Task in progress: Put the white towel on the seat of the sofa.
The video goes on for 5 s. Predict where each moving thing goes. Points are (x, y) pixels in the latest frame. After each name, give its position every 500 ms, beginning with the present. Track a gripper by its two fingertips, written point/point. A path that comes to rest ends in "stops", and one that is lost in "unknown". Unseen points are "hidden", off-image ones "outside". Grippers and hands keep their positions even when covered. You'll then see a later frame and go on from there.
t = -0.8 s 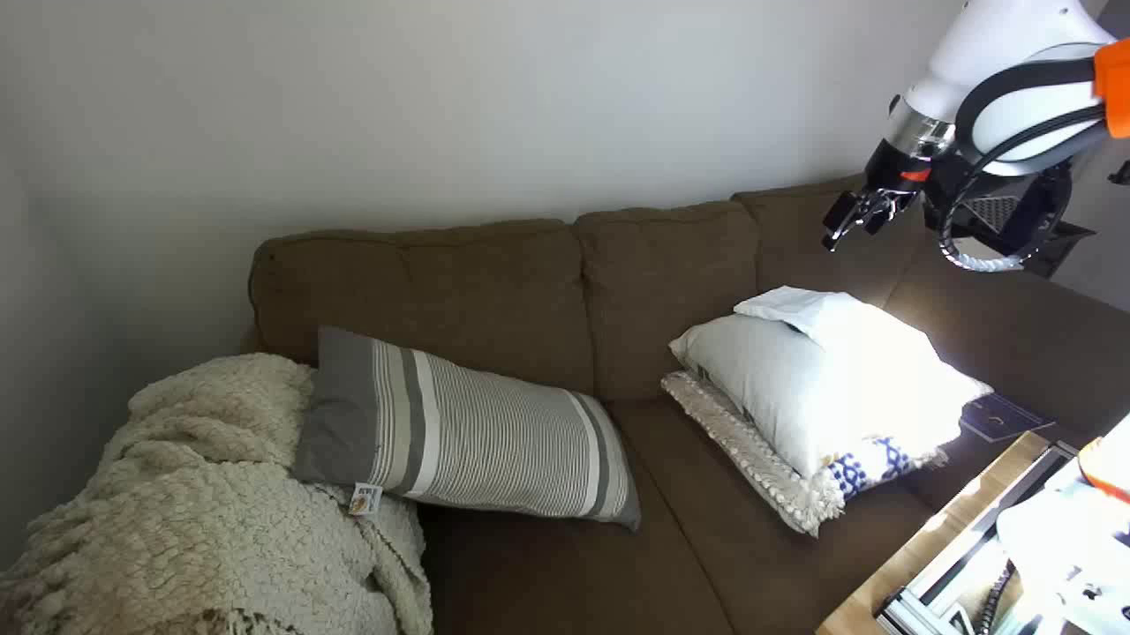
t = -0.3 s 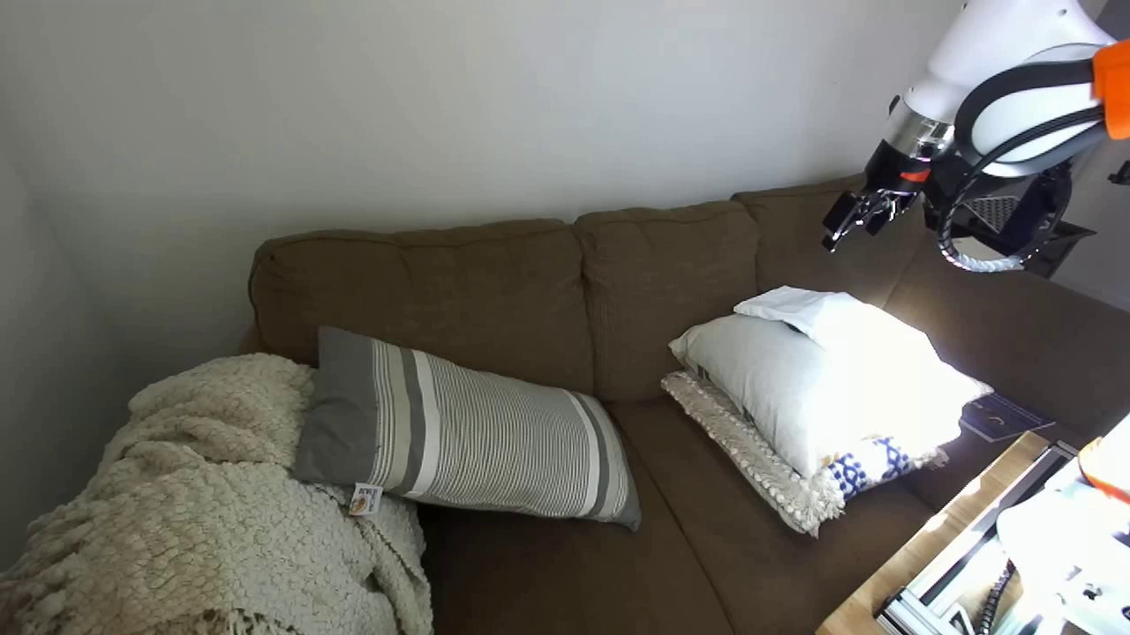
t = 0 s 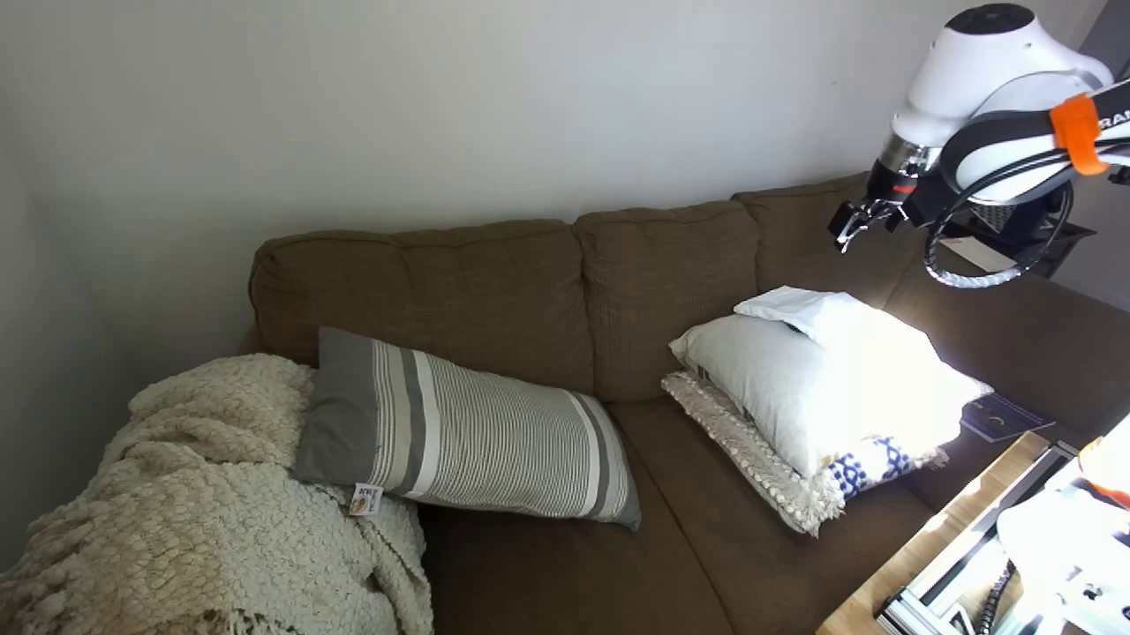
white towel: (846, 328) (846, 328) (846, 328) (846, 328) (846, 328) (846, 328) (860, 322) (905, 307) (922, 304) (963, 281) (972, 277)
gripper: (887, 229)/(841, 246) (907, 248)/(861, 273) (855, 281)/(818, 309) (822, 294)/(791, 323) (811, 303)/(790, 325) (807, 310)/(798, 319) (828, 282)/(827, 283) (927, 237)/(926, 238) (942, 231)/(941, 231) (1011, 206)/(1010, 207) (1006, 202)/(1005, 202)

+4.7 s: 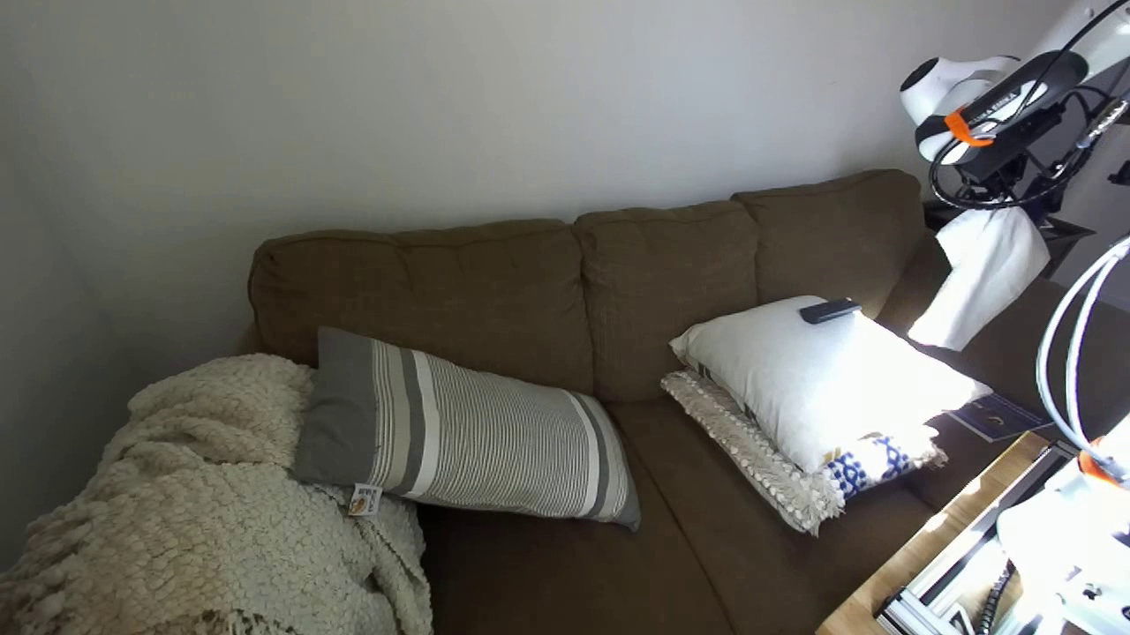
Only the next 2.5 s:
white towel: (982, 270) (967, 281) (952, 292) (940, 309) (928, 330) (917, 351)
gripper: (1013, 201)/(1012, 202) (1005, 201)/(1004, 202) (998, 221)/(998, 222) (993, 245)/(992, 245) (963, 257)/(962, 257) (943, 313)/(942, 313)

